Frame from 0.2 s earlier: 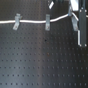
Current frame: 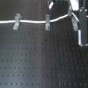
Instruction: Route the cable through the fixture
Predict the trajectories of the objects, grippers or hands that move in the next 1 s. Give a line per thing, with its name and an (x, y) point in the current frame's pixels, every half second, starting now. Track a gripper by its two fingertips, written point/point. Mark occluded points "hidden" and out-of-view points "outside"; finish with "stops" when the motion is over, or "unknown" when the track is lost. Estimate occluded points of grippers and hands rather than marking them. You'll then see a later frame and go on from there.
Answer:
white cable: (46, 22) (48, 20) (49, 20)
robot gripper: (70, 16)/(69, 14) (71, 13)/(71, 11) (72, 12)/(71, 11)

